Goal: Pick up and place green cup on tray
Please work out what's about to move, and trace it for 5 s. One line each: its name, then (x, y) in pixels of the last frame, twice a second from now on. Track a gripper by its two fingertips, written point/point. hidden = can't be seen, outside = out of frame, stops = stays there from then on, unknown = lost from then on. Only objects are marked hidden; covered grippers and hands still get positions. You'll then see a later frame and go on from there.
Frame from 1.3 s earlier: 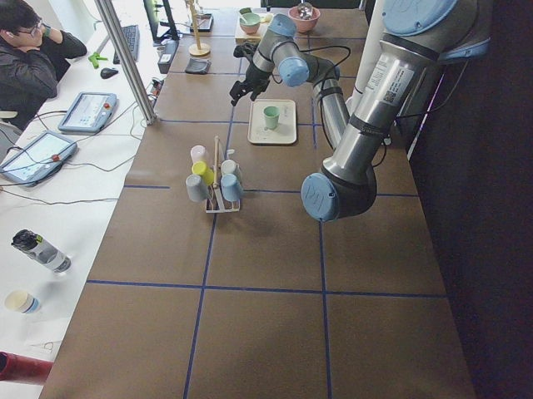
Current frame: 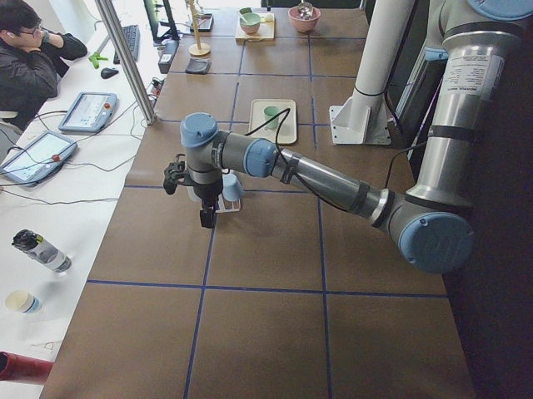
robot's left gripper: (209, 223)/(214, 198) (225, 271)/(230, 243) (242, 297)/(248, 266) (239, 297)/(247, 266) (236, 294)/(245, 264) (237, 295)/(246, 265) (239, 296)/(248, 266) (240, 297)/(249, 266) (240, 298)/(249, 268) (239, 297)/(248, 267) (236, 293)/(246, 264)
robot's right gripper: (269, 12)/(264, 5) (269, 12)/(264, 5) (270, 11)/(265, 4) (272, 11)/(267, 3) (272, 6)/outside (275, 5)/outside (276, 6)/outside (276, 6)/outside (275, 6)/(273, 0) (275, 7)/(273, 1) (278, 10)/(277, 4)

